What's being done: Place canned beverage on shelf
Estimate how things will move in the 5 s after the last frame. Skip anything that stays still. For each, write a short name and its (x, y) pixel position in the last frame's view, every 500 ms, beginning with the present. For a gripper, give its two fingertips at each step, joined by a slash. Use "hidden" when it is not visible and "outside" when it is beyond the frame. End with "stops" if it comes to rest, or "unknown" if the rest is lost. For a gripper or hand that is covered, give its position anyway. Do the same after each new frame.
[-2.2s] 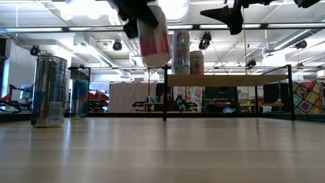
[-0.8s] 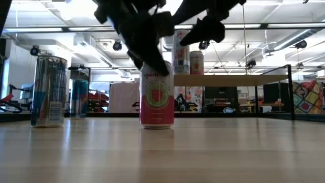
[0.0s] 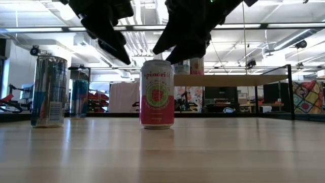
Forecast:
pink and white Spindrift can: (157, 95) (156, 95) (166, 86) (191, 63) (217, 41) (214, 44) (204, 54) (199, 59) stops
robot's left gripper: (127, 63)/(119, 51) (114, 67)/(109, 53) (121, 61)/(117, 47) (135, 41)/(136, 26) (133, 21)/(135, 3) (129, 16)/(130, 2) (120, 30)/(123, 20) (115, 27)/(119, 15) (115, 32)/(121, 23) (115, 23)/(120, 16) (113, 28)/(116, 24)
robot's right gripper: (159, 47)/(166, 60) (152, 64)/(160, 75) (151, 63)/(160, 74) (180, 33)/(188, 48) (215, 20)/(225, 31) (205, 32)/(215, 40) (196, 46)/(205, 52) (192, 49)/(202, 54) (195, 43)/(206, 49) (209, 35)/(219, 42) (200, 49)/(207, 55)

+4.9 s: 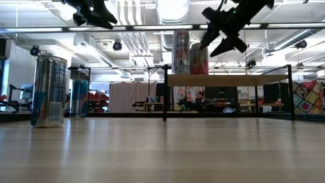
robot's left gripper: (113, 28)/(116, 23) (112, 29)/(116, 26) (114, 29)/(117, 26) (114, 29)/(117, 26) (114, 29)/(117, 25) (113, 21)/(115, 17) outside outside outside outside outside
robot's right gripper: (202, 48)/(210, 55) (202, 56)/(208, 61) (202, 57)/(209, 63) (196, 58)/(202, 64) (201, 59)/(208, 64) (211, 46)/(218, 52) (204, 14)/(210, 21) outside outside/(214, 11) (202, 4)/(211, 19) outside/(211, 14)

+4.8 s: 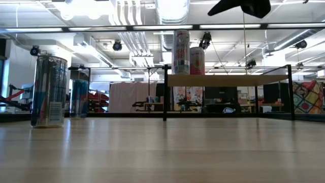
coral and white Spindrift can: hidden hidden hidden hidden hidden hidden hidden (8, 110) (29, 111) (61, 111) (118, 111)
robot's left gripper: outside outside outside outside outside outside outside outside outside (12, 64)/outside (66, 45)/(23, 18)
robot's right gripper: outside/(211, 11) (207, 0)/(217, 17) (203, 4)/(213, 19) (200, 8)/(209, 22) (200, 8)/(209, 21) (202, 4)/(211, 18) (213, 7)/(221, 21) (213, 9)/(222, 22) (213, 8)/(222, 21) (213, 7)/(223, 20) outside/(228, 6)

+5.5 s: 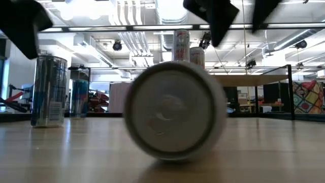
coral and white Spindrift can: (175, 111) (156, 111) (137, 111) (126, 102) (148, 53) (170, 5) (181, 5) hidden hidden hidden hidden
robot's left gripper: (31, 56)/outside outside outside (20, 27)/outside (82, 15)/outside (134, 5)/outside (160, 19)/outside outside outside outside outside
robot's right gripper: (262, 17)/(226, 34) (283, 93)/(214, 93) (221, 121)/(192, 118) (141, 93)/(154, 97) (141, 33)/(157, 46) outside/(183, 6) outside/(188, 13) outside outside outside outside

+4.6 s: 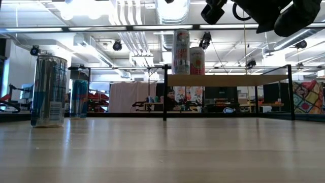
coral and white Spindrift can: hidden hidden hidden (171, 42) (173, 40) (176, 37) (178, 35) (188, 31) (201, 31) (204, 39) (203, 49)
robot's left gripper: outside outside outside (195, 3)/outside (177, 54)/(185, 46) (182, 37)/(191, 29) (186, 27)/(194, 19) (184, 26)/(194, 16) outside outside outside
robot's right gripper: outside outside outside (195, 9)/(192, 41) (201, 33)/(210, 58) (199, 3)/(203, 31) (175, 9)/(186, 35) (181, 9)/(191, 29) (205, 19)/(211, 27) (202, 36)/(204, 41) (198, 49)/(201, 54)

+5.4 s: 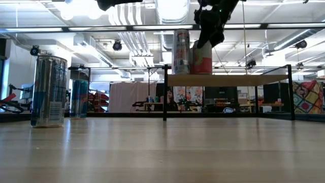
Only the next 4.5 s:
robot's left gripper: outside (140, 3)/outside (140, 5)/outside (139, 7)/outside (139, 9)/outside (139, 11)/outside (110, 7)/outside (84, 50)/(98, 40) (85, 43)/(98, 34) (77, 54)/(92, 50)
robot's right gripper: (200, 47)/(204, 53) (202, 35)/(210, 39) (198, 43)/(203, 46) (197, 44)/(197, 45) (197, 50)/(197, 50) (199, 48)/(199, 48) (203, 28)/(203, 28) outside outside outside

